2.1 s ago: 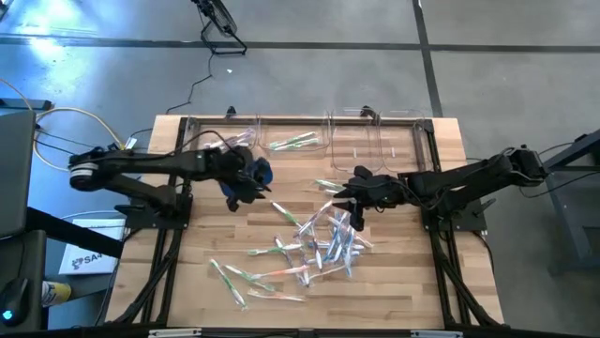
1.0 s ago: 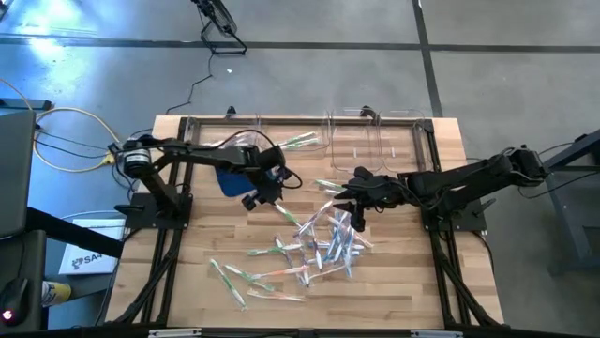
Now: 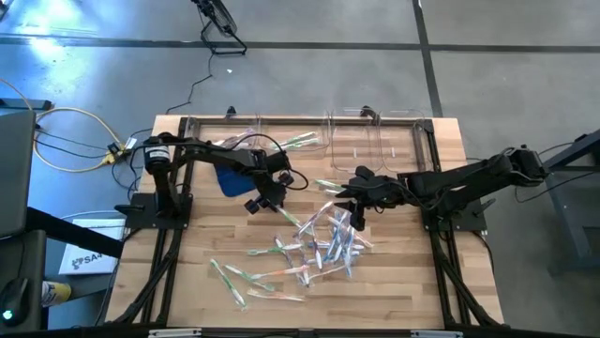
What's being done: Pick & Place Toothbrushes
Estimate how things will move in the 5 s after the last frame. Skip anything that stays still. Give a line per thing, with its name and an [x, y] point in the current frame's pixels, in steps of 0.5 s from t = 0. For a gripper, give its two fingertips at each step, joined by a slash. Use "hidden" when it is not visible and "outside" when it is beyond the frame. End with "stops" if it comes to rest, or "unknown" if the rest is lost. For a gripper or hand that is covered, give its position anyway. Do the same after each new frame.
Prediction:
green wrapped toothbrush: [291, 218] [292, 223] [294, 223] [296, 223] [292, 208] [284, 186] [286, 158] [293, 143] [299, 127] [301, 120] [297, 125]
pink wrapped toothbrush: [314, 218] [314, 218] [314, 218] [315, 217] [319, 210] [318, 198] [317, 192] stops
purple wrapped toothbrush: [316, 244] [316, 244] [316, 244] [316, 244] [314, 237] [309, 225] stops
robot's left gripper: [281, 210]/[275, 215] [280, 212]/[279, 213] [282, 211]/[281, 212] [283, 211]/[282, 212] [278, 194]/[278, 195] [266, 178]/[265, 179] [280, 150]/[280, 152] [272, 126]/[272, 128] [280, 124]/[280, 126] [281, 127]/[281, 128] [281, 131]/[281, 132]

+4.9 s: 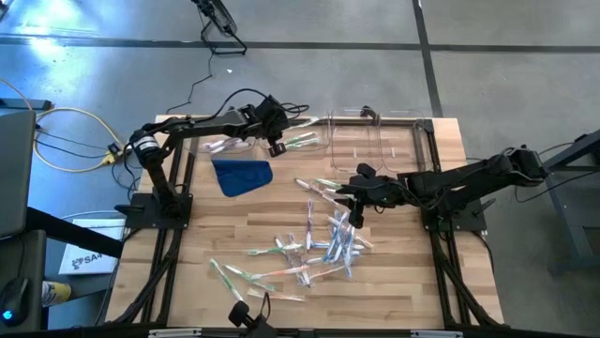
robot's left gripper: [281, 131]/[281, 132] [281, 128]/[282, 133] [281, 126]/[284, 133] [296, 128]/[297, 135] [302, 128]/[302, 136] [284, 140]/[285, 149] [281, 167]/[281, 176] [280, 171]/[280, 180] [280, 171]/[280, 180] [280, 170]/[280, 179] [279, 176]/[278, 185]
robot's right gripper: [335, 200]/[336, 193] [335, 200]/[336, 193] [335, 200]/[336, 193] [335, 200]/[336, 193] [335, 198]/[336, 191] [335, 195]/[337, 189] [334, 193]/[336, 186] [334, 193]/[336, 186] [334, 193]/[336, 186] [333, 193]/[336, 187] [337, 214]/[338, 208]

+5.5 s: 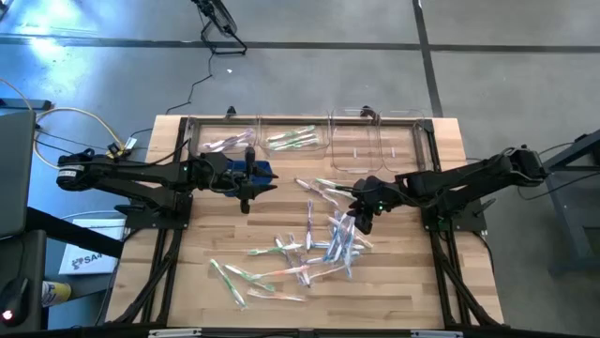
blue wrapped toothbrush: [349, 246] [349, 246] [349, 246] [349, 246] [349, 246] [349, 246] [349, 245] [350, 244] [350, 239] [353, 219] [376, 162]
robot's right gripper: [347, 214]/[349, 208] [348, 218]/[350, 213] [349, 225]/[351, 221] [347, 229]/[350, 226] [350, 238]/[354, 237] [351, 243]/[356, 243] [350, 241]/[355, 242] [349, 239]/[354, 239] [351, 240]/[352, 240] [356, 217]/[356, 217] [372, 161]/[373, 161]

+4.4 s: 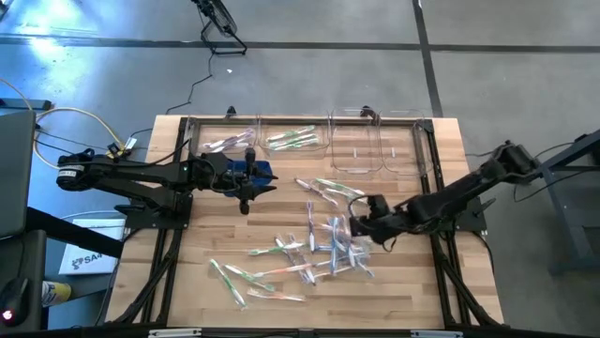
blue wrapped toothbrush: [349, 230] [371, 174] [391, 128] [397, 128] [392, 138] [386, 150] [384, 154] stops
robot's right gripper: [354, 226]/[355, 226] [367, 171]/[368, 171] [387, 135]/[388, 135] [395, 136]/[396, 136] [394, 143]/[395, 143] [389, 147]/[395, 147] [388, 138]/[396, 138] [373, 142]/[378, 140] [357, 170]/[358, 169] [350, 184]/[351, 183] [344, 196]/[345, 194]

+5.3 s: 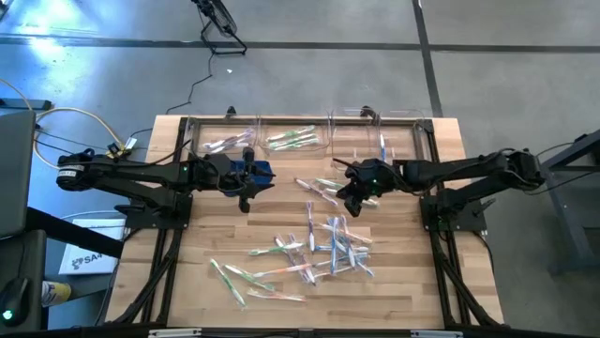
robot's left gripper: [276, 176]/[275, 185] [276, 176]/[275, 185] [276, 176]/[275, 185] [277, 178]/[276, 187] [277, 180]/[276, 189] [277, 180]/[276, 189] [277, 180]/[276, 189] [275, 183]/[273, 192] [274, 194]/[272, 202] stops
robot's right gripper: [336, 196]/[337, 194] [334, 197]/[335, 195] [334, 197]/[335, 195] [332, 197]/[333, 194] [337, 199]/[338, 198] [340, 211]/[340, 211] [341, 213]/[344, 210] [341, 213]/[344, 208] [338, 209]/[341, 204] [335, 210]/[338, 205] [344, 216]/[348, 213]

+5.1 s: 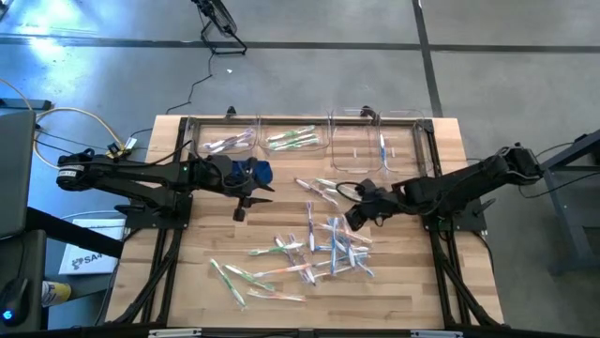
robot's right gripper: [347, 214]/[351, 210] [352, 208]/[357, 204] [348, 214]/[353, 209] [358, 203]/[363, 198] [366, 199]/[366, 199] [371, 200]/[371, 200] [366, 213]/[366, 213] [358, 212]/[358, 212] [356, 219]/[359, 212] [357, 216]/[360, 209] [356, 218]/[357, 214]

